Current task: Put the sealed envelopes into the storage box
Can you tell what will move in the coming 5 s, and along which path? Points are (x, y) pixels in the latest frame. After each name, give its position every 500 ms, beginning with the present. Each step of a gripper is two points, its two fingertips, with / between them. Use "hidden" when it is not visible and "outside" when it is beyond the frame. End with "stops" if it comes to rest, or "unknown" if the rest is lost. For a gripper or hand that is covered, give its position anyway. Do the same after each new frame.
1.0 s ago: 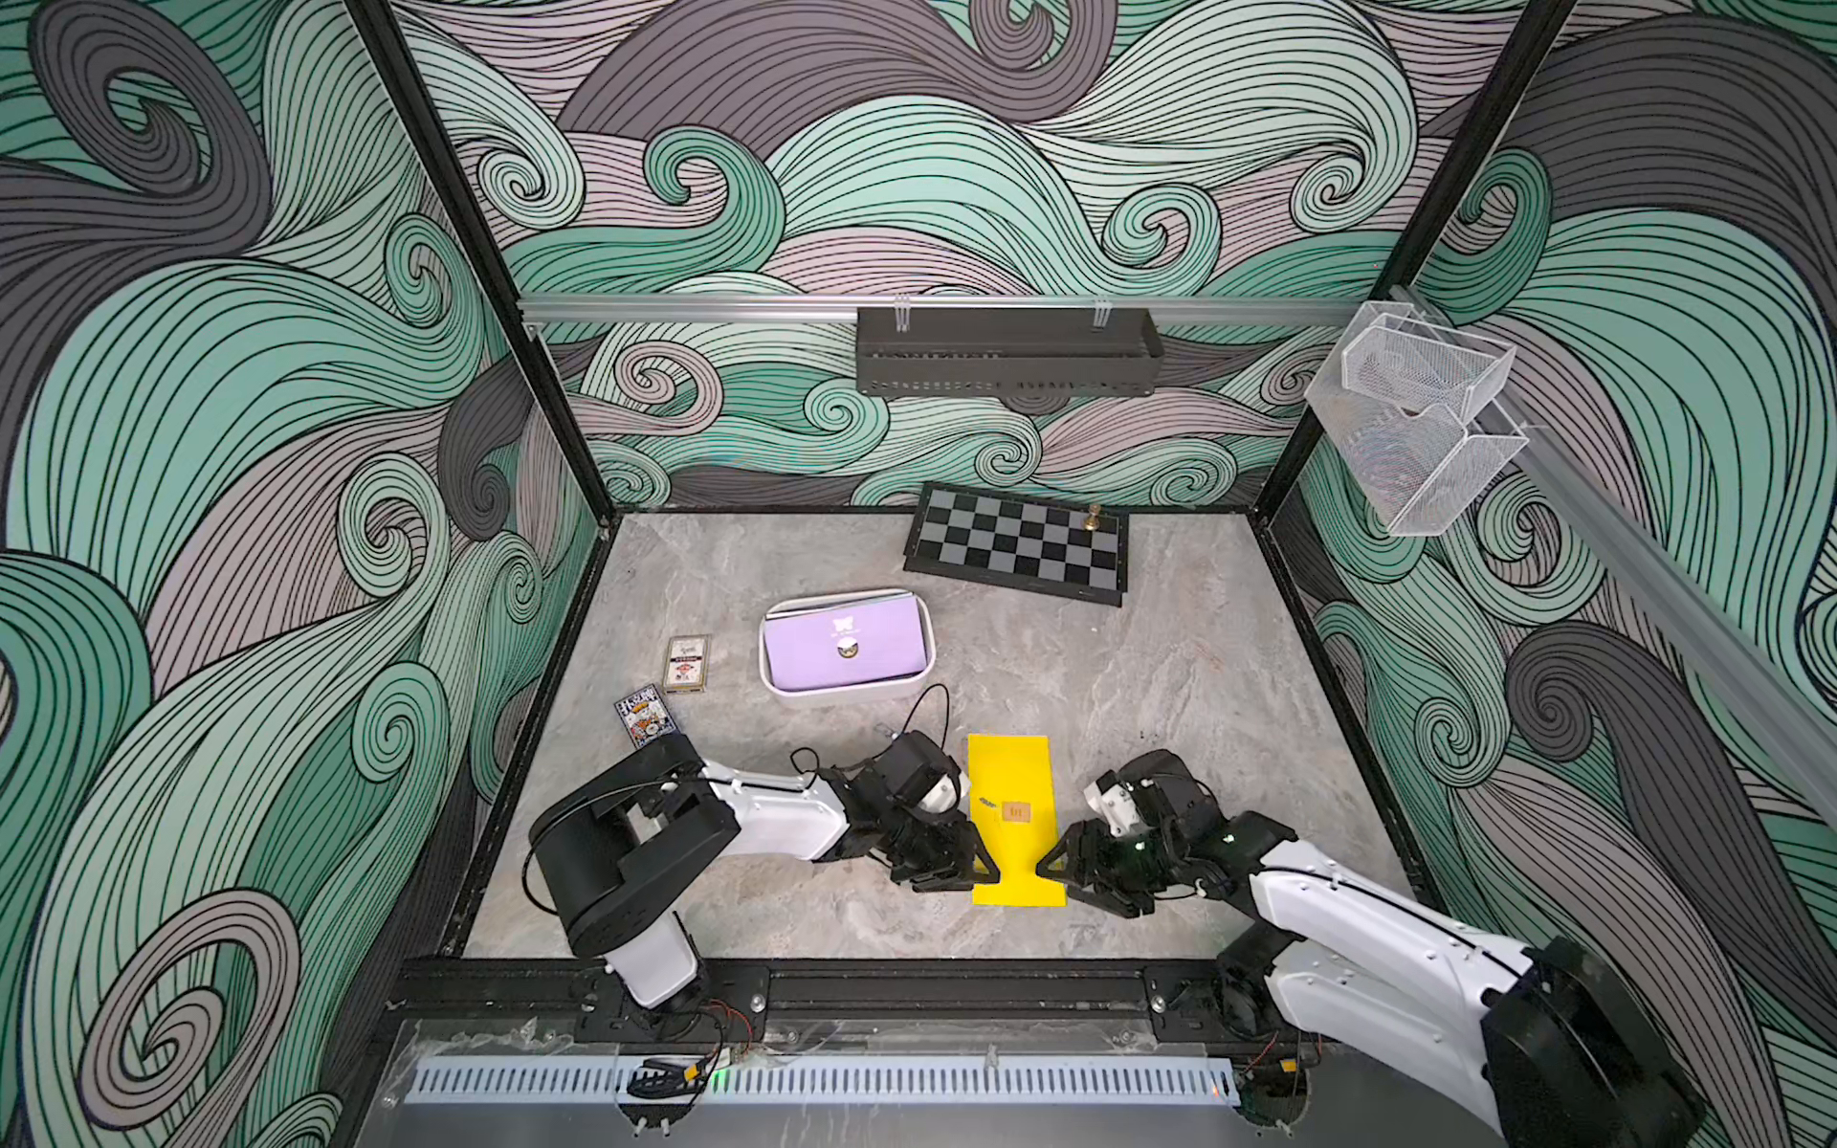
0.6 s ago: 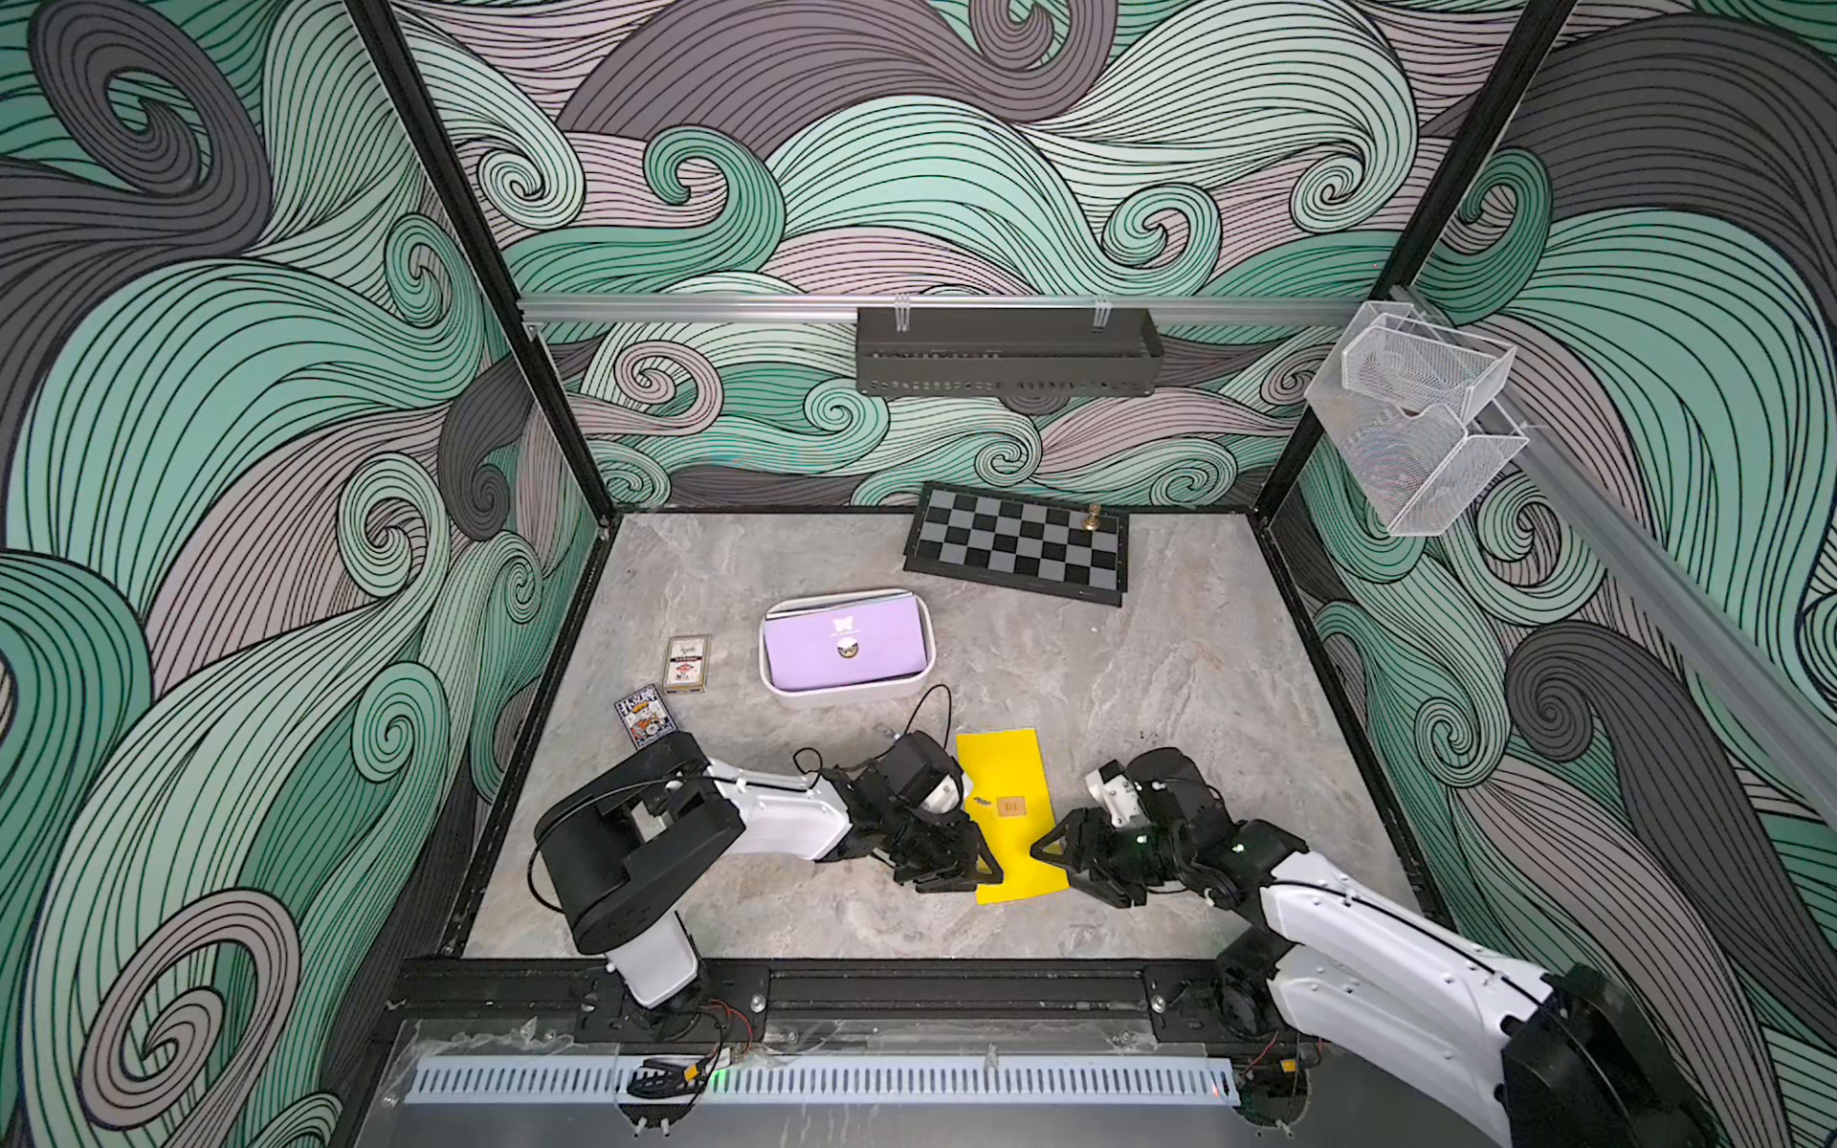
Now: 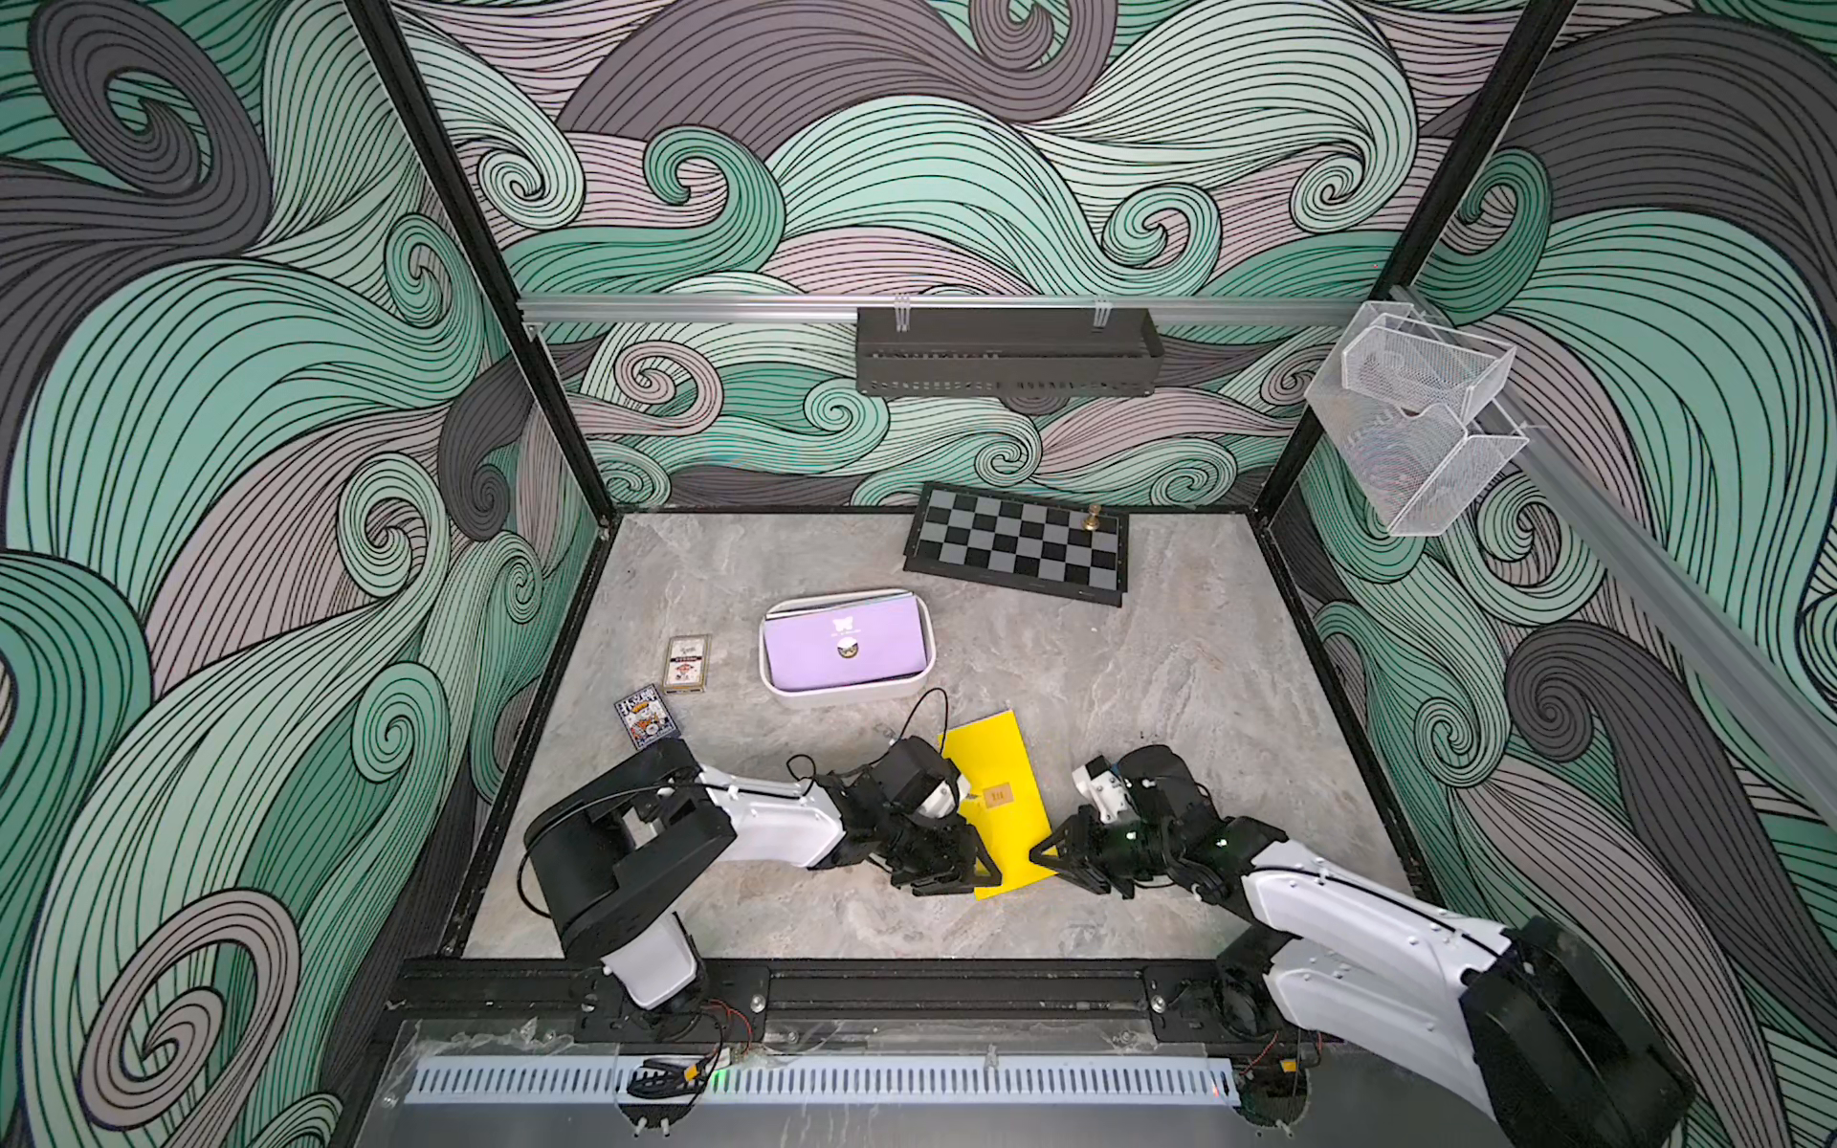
yellow envelope: (999, 804) (979, 706) (975, 710) (955, 681) (875, 563) (851, 621) (844, 626) (848, 648) stops
robot's left gripper: (971, 887)/(999, 881) (903, 774)/(941, 758) (937, 729)/(962, 714) (949, 697)/(950, 696) (865, 556)/(868, 559) (853, 615)/(853, 618) (842, 620)/(842, 623) (850, 642)/(850, 648) (823, 557)/(844, 622) (703, 644)/(781, 651) (681, 695)/(754, 692)
robot's right gripper: (1032, 859)/(1039, 864) (1020, 782)/(1020, 782) (1016, 789)/(1016, 789) (1013, 794)/(1021, 795) (1034, 813)/(1056, 812) (1037, 825)/(1058, 822) (1032, 830)/(1054, 828) (1029, 828)/(1051, 827) (1028, 826)/(1051, 824) (1061, 719)/(1113, 709) (1142, 706)/(1206, 703)

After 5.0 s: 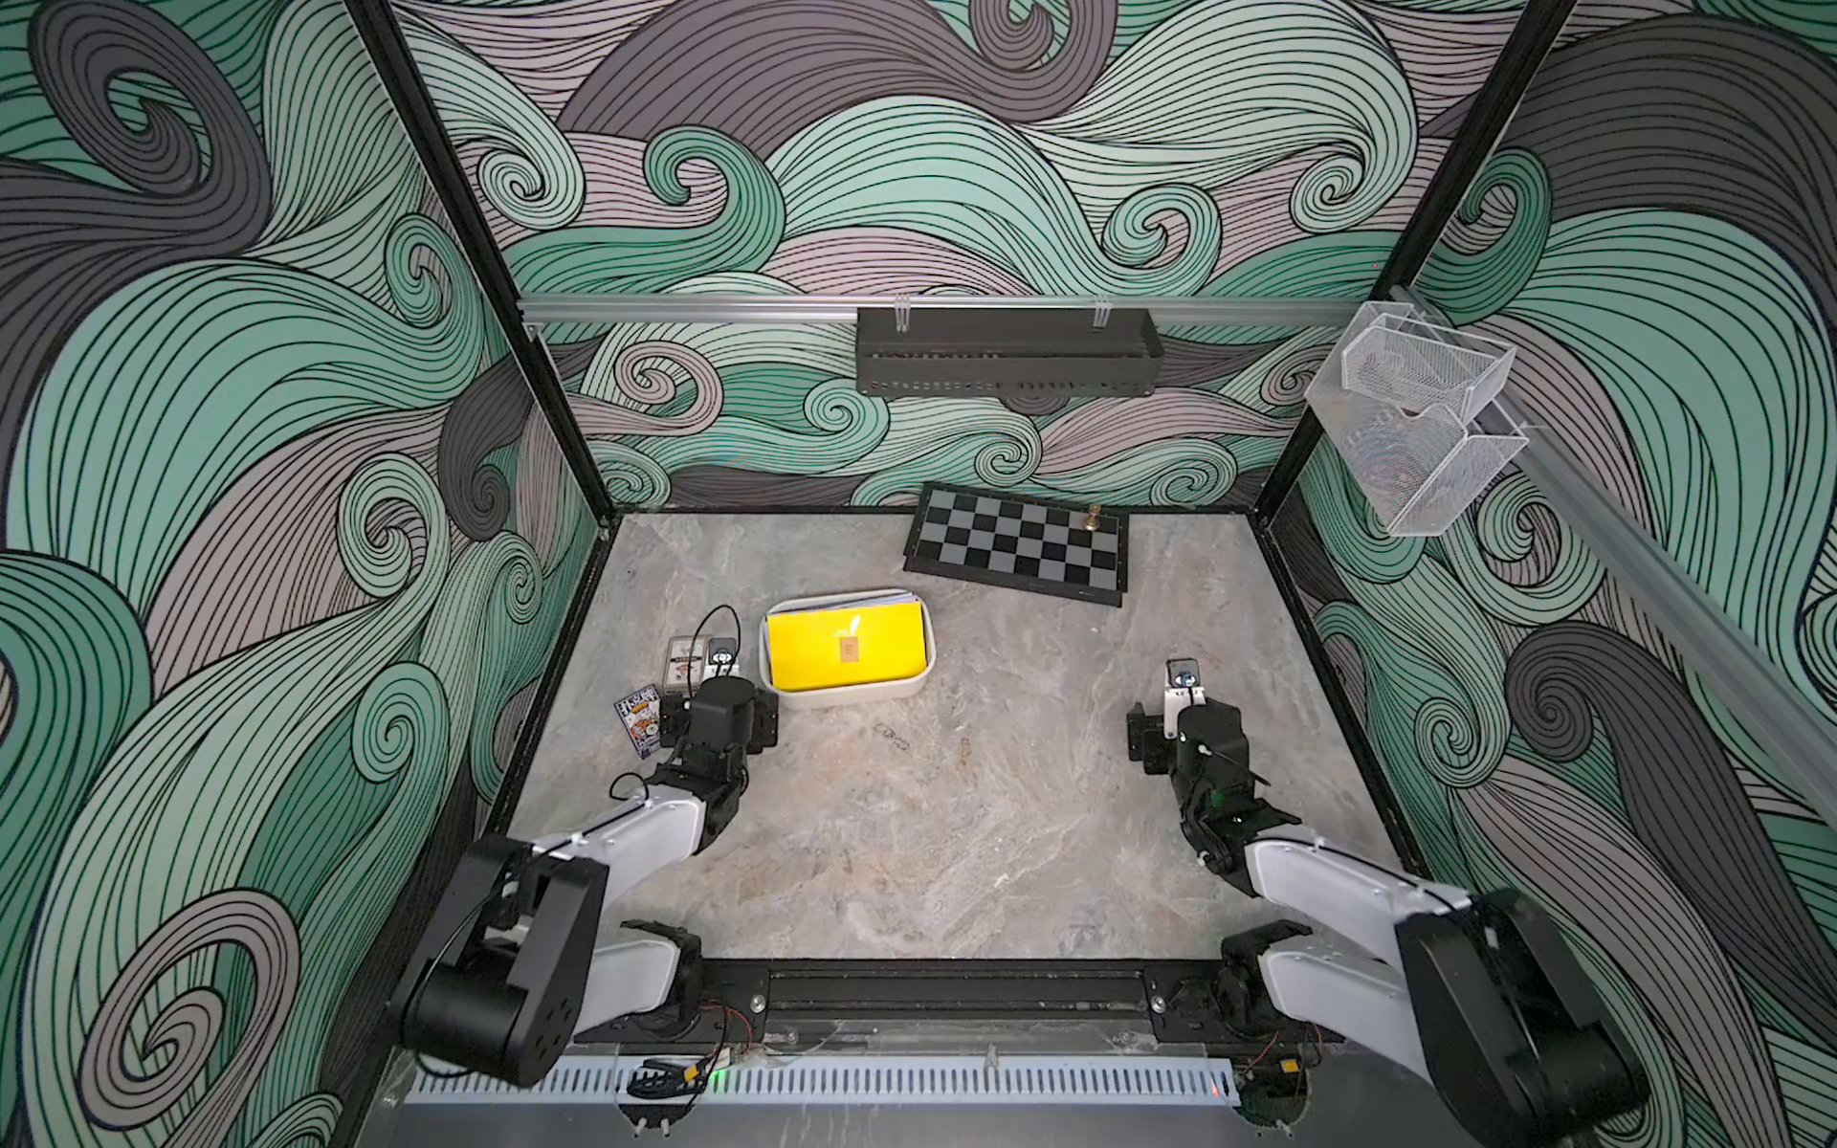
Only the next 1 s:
robot's left gripper: (681, 695)/(754, 692) (691, 660)/(758, 657) (696, 656)/(762, 654)
robot's right gripper: (1142, 706)/(1206, 703) (1143, 645)/(1210, 644) (1124, 654)/(1187, 647)

